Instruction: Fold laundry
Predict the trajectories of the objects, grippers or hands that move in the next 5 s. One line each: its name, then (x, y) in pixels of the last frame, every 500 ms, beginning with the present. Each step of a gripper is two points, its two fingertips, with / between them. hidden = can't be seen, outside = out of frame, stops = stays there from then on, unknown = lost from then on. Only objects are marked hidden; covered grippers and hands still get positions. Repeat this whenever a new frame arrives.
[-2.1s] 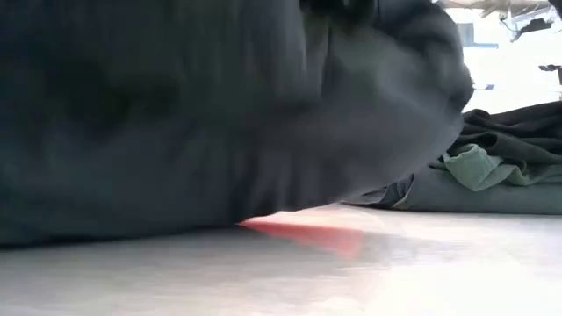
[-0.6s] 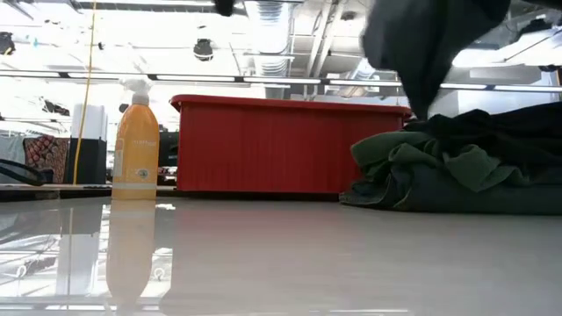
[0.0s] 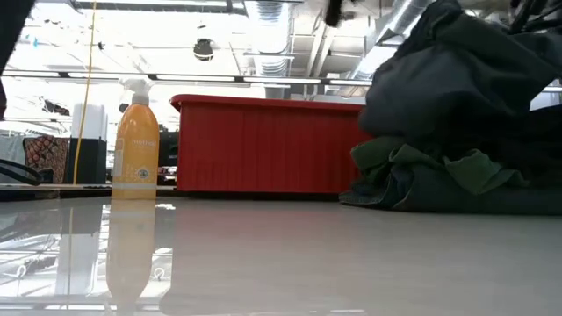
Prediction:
dark gray garment: (465, 75) (463, 84) (463, 90) (465, 104) (465, 105) (465, 106) (465, 107) (465, 107) (468, 113) (434, 123) (356, 108)
black garment: (501, 142) (501, 142) (501, 142) (501, 142) (501, 142) (501, 143) (501, 144) (501, 145) (499, 146) (474, 149) (406, 142)
green garment: (467, 165) (467, 165) (467, 165) (467, 165) (467, 165) (467, 165) (467, 165) (467, 165) (467, 166) (438, 169) (361, 165)
blue denim jeans: (467, 190) (467, 190) (467, 190) (467, 190) (467, 190) (467, 190) (467, 190) (467, 190) (467, 190) (438, 191) (360, 191)
left gripper: (434, 4)/(430, 8) (457, 63)/(453, 68) (448, 87)/(443, 92) (445, 87)/(438, 94) (449, 73)/(443, 80) (432, 80)/(425, 86) (415, 86)/(407, 93) (407, 91)/(398, 97) (372, 89)/(367, 93) (297, 62)/(293, 65) (242, 67)/(239, 71)
right gripper: (502, 37)/(508, 41) (483, 53)/(489, 57) (474, 52)/(480, 57) (499, 68)/(530, 73) (487, 29)/(501, 25) (471, 53)/(484, 52) (454, 76)/(468, 80) (458, 99)/(472, 104) (465, 120)/(477, 125) (430, 136)/(442, 140) (371, 113)/(385, 117)

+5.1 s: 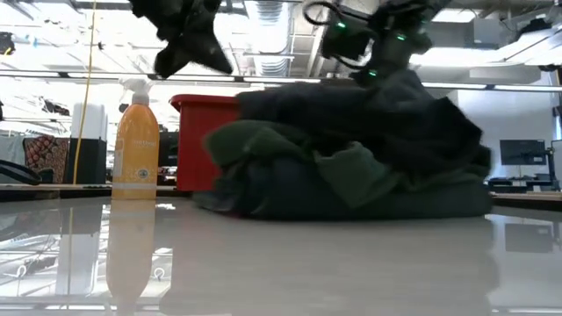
dark gray garment: (338, 104) (320, 100) (316, 99) (327, 104) (335, 103) (340, 95) (330, 70) (310, 32) (294, 16) (294, 84) hidden
black garment: (391, 140) (372, 139) (369, 139) (373, 143) (378, 138) (381, 127) (364, 97) (335, 53) (312, 18) hidden hidden
green garment: (344, 164) (325, 161) (321, 161) (324, 168) (329, 170) (335, 168) (327, 134) (309, 80) (294, 37) hidden hidden
blue denim jeans: (342, 191) (323, 191) (319, 190) (322, 192) (325, 192) (328, 189) (320, 153) (306, 95) (294, 48) hidden hidden
left gripper: (233, 70)/(229, 74) (220, 57)/(209, 74) (219, 85)/(198, 121) (230, 134)/(205, 176) (243, 158)/(221, 194) (256, 162)/(240, 186) (266, 127)/(253, 144) (272, 66)/(261, 81) (277, 31)/(267, 43) (272, 101)/(265, 108) (256, 116)/(239, 122)
right gripper: (358, 107)/(372, 111) (349, 80)/(365, 84) (382, 91)/(409, 101) (407, 131)/(428, 150) (413, 142)/(428, 162) (409, 130)/(421, 148) (386, 98)/(397, 114) (351, 52)/(360, 66) (323, 30)/(330, 42) (320, 104)/(326, 111) (321, 116)/(339, 122)

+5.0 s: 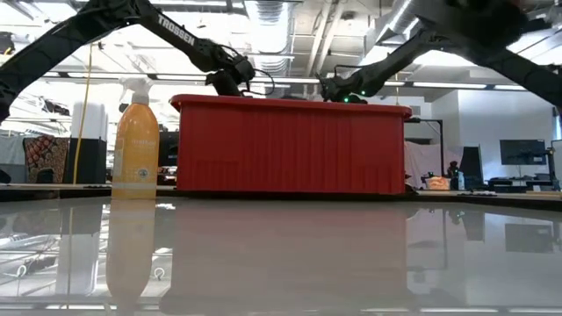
left gripper: (256, 116)/(239, 122) (246, 107)/(226, 114) (261, 74)/(246, 77) (261, 5)/(244, 5) (223, 1)/(224, 17) (188, 37)/(189, 61) (171, 63)/(170, 80) (157, 84)/(156, 91) (153, 91)/(152, 95) stops
right gripper: (321, 116)/(339, 122) (333, 111)/(353, 117) (318, 81)/(339, 90) (305, 6)/(316, 26) (320, 1)/(328, 7) (358, 48)/(358, 53) (387, 74)/(386, 80) (412, 93)/(413, 98) (419, 109)/(420, 114) (421, 117)/(422, 122) (422, 120)/(423, 126)

